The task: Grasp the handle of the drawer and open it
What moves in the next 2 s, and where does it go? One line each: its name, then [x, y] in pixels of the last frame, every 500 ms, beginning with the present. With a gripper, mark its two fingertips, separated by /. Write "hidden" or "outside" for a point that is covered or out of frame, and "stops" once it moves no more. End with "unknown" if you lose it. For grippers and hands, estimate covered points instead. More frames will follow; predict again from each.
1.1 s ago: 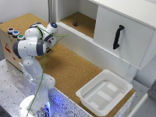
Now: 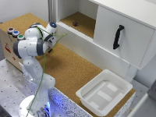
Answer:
wooden drawer: [36, 42] [36, 42] [37, 42] [38, 44] [41, 46]
gripper: [47, 45]/[43, 42] [46, 44]/[45, 43] [48, 45]/[46, 44] [49, 46]/[48, 45] [52, 48]/[50, 47]

